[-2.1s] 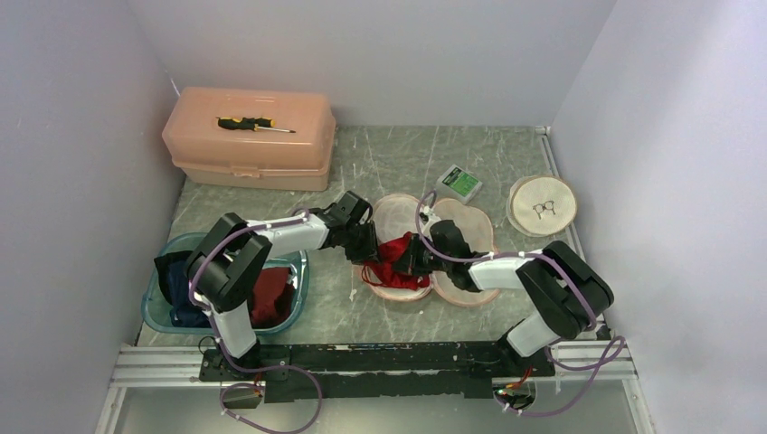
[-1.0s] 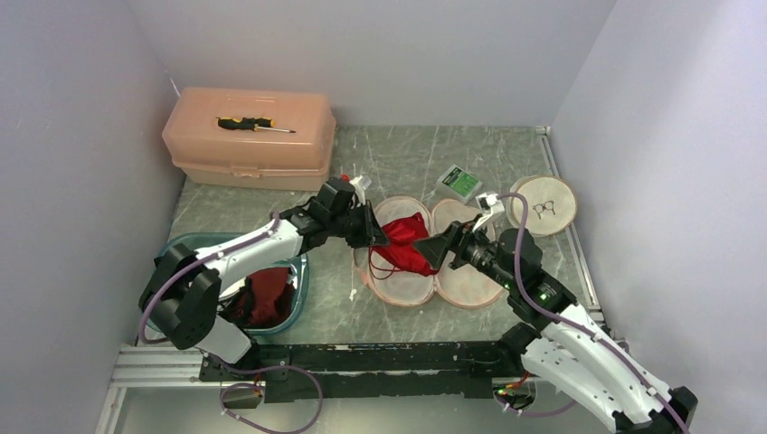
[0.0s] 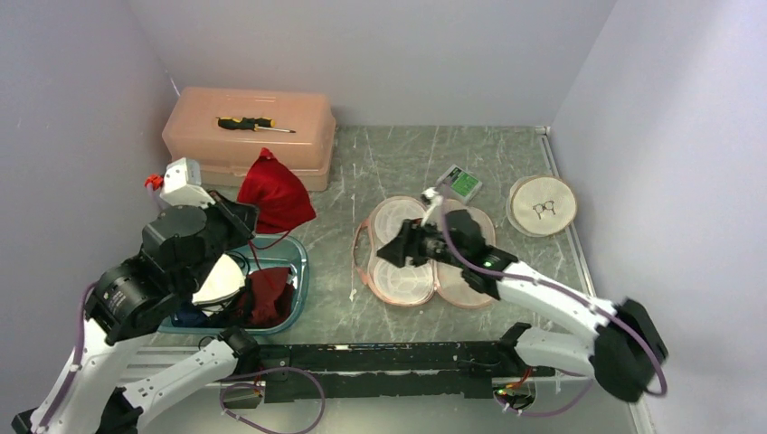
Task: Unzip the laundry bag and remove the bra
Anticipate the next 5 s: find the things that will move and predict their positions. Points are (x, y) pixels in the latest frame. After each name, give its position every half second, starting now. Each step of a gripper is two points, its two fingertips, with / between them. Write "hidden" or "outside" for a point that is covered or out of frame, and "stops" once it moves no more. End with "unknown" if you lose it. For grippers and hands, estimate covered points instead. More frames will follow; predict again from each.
red bra: (274, 197) (264, 246) (266, 281) (268, 287) stops
robot's left gripper: (258, 206)/(259, 206) (236, 256)/(236, 256) (251, 272)/(251, 271) (257, 281)/(258, 280) (238, 277)/(264, 249) (297, 244)/(297, 244) (280, 277)/(280, 277) (270, 291)/(270, 291) (263, 234)/(278, 218) (356, 242)/(377, 240) (372, 267)/(389, 263)
robot's right gripper: (377, 253)/(392, 248) (336, 254)/(351, 250) (347, 260)/(360, 254) (362, 265)/(374, 257) (370, 266)/(385, 257) (373, 265)/(388, 256) (378, 271)/(393, 262) (382, 271)/(398, 262) (414, 250)/(439, 244) (458, 245)/(484, 255) (491, 252)/(510, 273)

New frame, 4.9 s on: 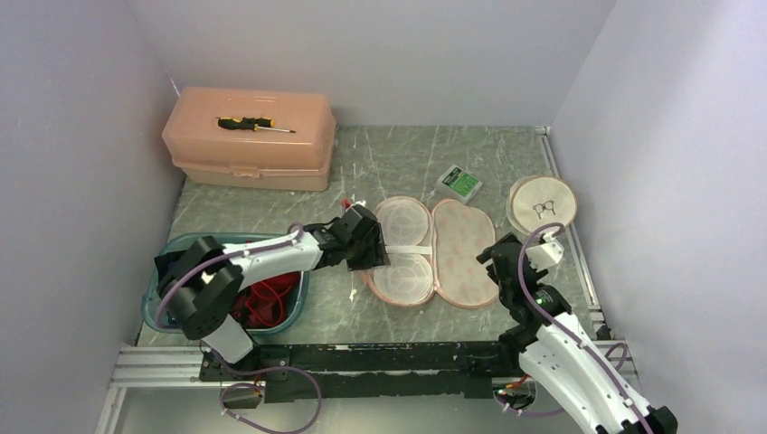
peach patterned laundry bag: (431, 252) (430, 251) (427, 251) (423, 250) (418, 248) (407, 247) (402, 247) (401, 247) (395, 246) (376, 242) (375, 245)
robot's left gripper: (371, 266)/(389, 262) (367, 259)/(380, 251) (363, 260)/(376, 252) (358, 262)/(373, 255) (357, 247)/(380, 238) (372, 220)/(398, 212) (392, 231)/(418, 222) (407, 234)/(422, 226) (410, 230)/(410, 230) (370, 217)/(371, 217) (359, 232)/(363, 231)
robot's right gripper: (488, 250)/(508, 271) (500, 262)/(514, 285) (490, 259)/(499, 272) (492, 270)/(492, 270) (482, 241)/(482, 241) (438, 239)/(438, 239) (427, 241)/(427, 241) (425, 241)/(425, 241) (413, 243)/(434, 239) (411, 254)/(431, 249) (409, 264)/(427, 260)

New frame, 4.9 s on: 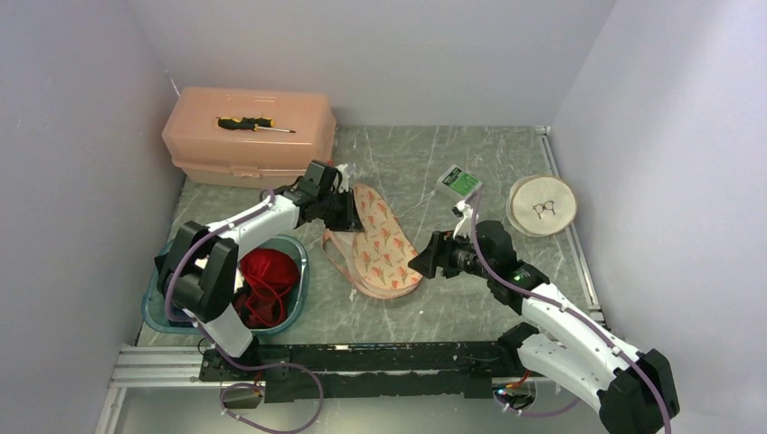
peach patterned laundry bag: (375, 245) (375, 245) (376, 245) (377, 245) (378, 246) (378, 244) (377, 228) (374, 167) (381, 131) (404, 146) (407, 147)
robot's left gripper: (360, 230)/(364, 229) (344, 234)/(361, 231) (336, 239)/(354, 234) (347, 256)/(354, 254) (353, 260)/(360, 258) (355, 262)/(362, 261) (336, 236)/(346, 234) (318, 235)/(330, 231) (317, 237)/(329, 233) (321, 242)/(333, 239) (324, 246)/(336, 243)
robot's right gripper: (409, 263)/(427, 259) (408, 263)/(426, 259) (406, 258)/(423, 257) (408, 262)/(427, 265) (406, 271)/(425, 285) (408, 275)/(413, 280) (413, 241)/(414, 242) (414, 159)/(414, 159) (413, 131)/(414, 131) (441, 145)/(448, 146) (427, 120)/(449, 123)

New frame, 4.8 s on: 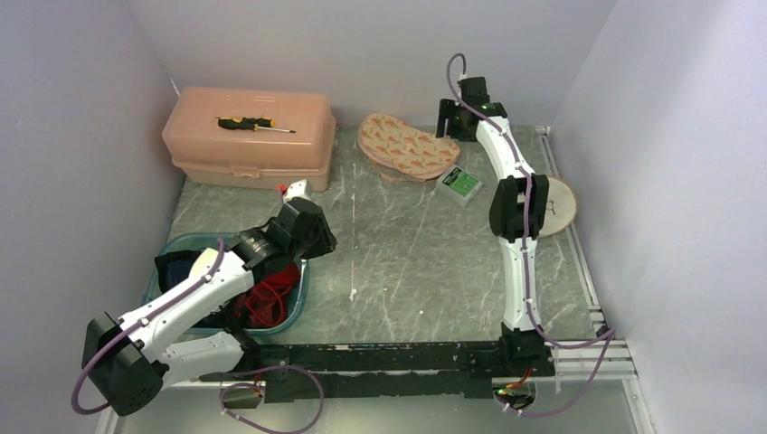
round white mesh laundry bag: (542, 205) (542, 205) (542, 205) (542, 205) (542, 205) (542, 205) (542, 205) (542, 205) (540, 204) (498, 207) (426, 240)
robot's left gripper: (323, 243)/(335, 240) (324, 249)/(336, 245) (315, 254)/(335, 249) (330, 254)/(355, 250) (327, 260)/(350, 258) (322, 265)/(346, 263) (324, 265)/(347, 262) (325, 262)/(348, 260) (325, 267)/(348, 264) (321, 269)/(344, 265) (316, 240)/(342, 238)
robot's right gripper: (437, 137)/(458, 140) (384, 114)/(405, 115) (434, 134)/(467, 143) (495, 199)/(523, 220) (510, 227)/(524, 256) (532, 237)/(537, 267) (539, 232)/(539, 254) (539, 225)/(540, 244) (539, 226)/(539, 226) (512, 196)/(512, 196) (439, 195)/(439, 195)

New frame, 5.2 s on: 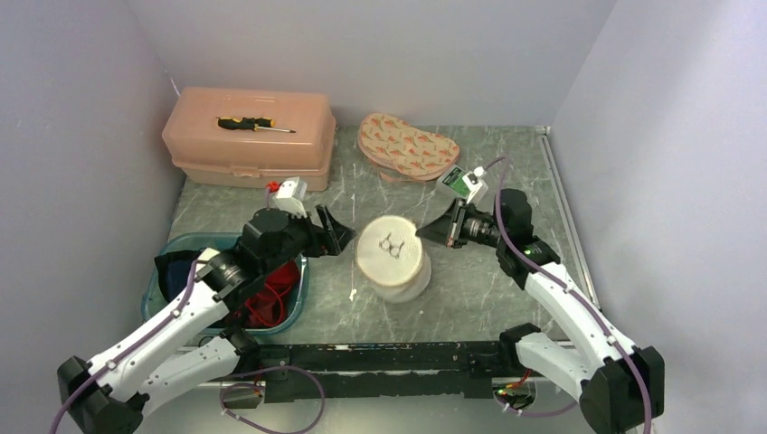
round white mesh laundry bag: (393, 258) (397, 283) (397, 286) (397, 288) (397, 288) (397, 288) (399, 269) (408, 245) (407, 238) (403, 247) (407, 257)
robot's left gripper: (328, 231)/(354, 232) (355, 226)/(377, 240) (386, 246)/(394, 258) (394, 251)/(399, 266) (396, 233)/(402, 254) (401, 264)/(404, 275) (403, 257)/(403, 258) (400, 214)/(401, 213) (394, 225)/(394, 224) (390, 221)/(390, 220) (355, 227)/(377, 219)
robot's right gripper: (417, 231)/(418, 231) (419, 265)/(420, 265) (422, 272)/(422, 272) (420, 271)/(420, 271) (419, 272)/(419, 272) (419, 272)/(419, 272) (419, 267)/(433, 257) (443, 238)/(457, 238) (436, 248)/(442, 257) (422, 251)/(426, 258) (426, 253)/(426, 253)

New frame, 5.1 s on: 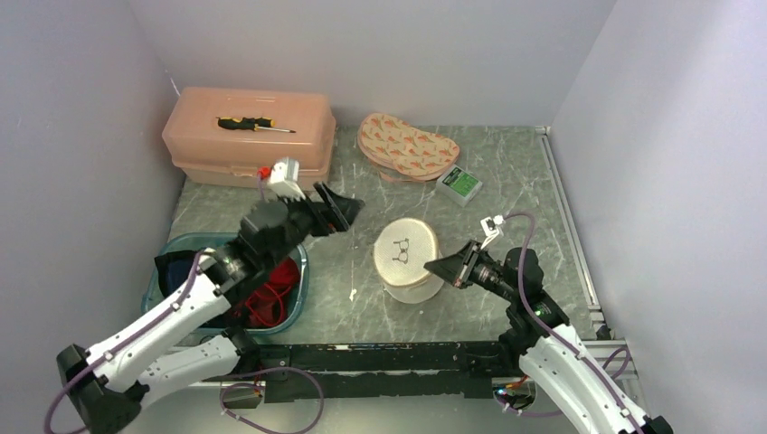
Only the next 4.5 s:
round white mesh laundry bag: (409, 260) (402, 279) (399, 292) (392, 273) (385, 254) (379, 244) (377, 249) stops
robot's left gripper: (336, 206)/(363, 202) (381, 242)/(387, 252) (390, 258)/(390, 271) (392, 270)/(392, 270) (388, 237)/(388, 237) (369, 225)/(369, 225) (362, 229)/(362, 229) (357, 236)/(358, 236) stops
robot's right gripper: (426, 264)/(426, 264) (421, 290)/(421, 290) (420, 294)/(420, 294) (419, 292)/(419, 292) (432, 245)/(449, 238) (428, 253)/(443, 252) (397, 280)/(413, 272) (388, 268)/(401, 262) (386, 270)/(395, 265) (384, 266)/(388, 264)

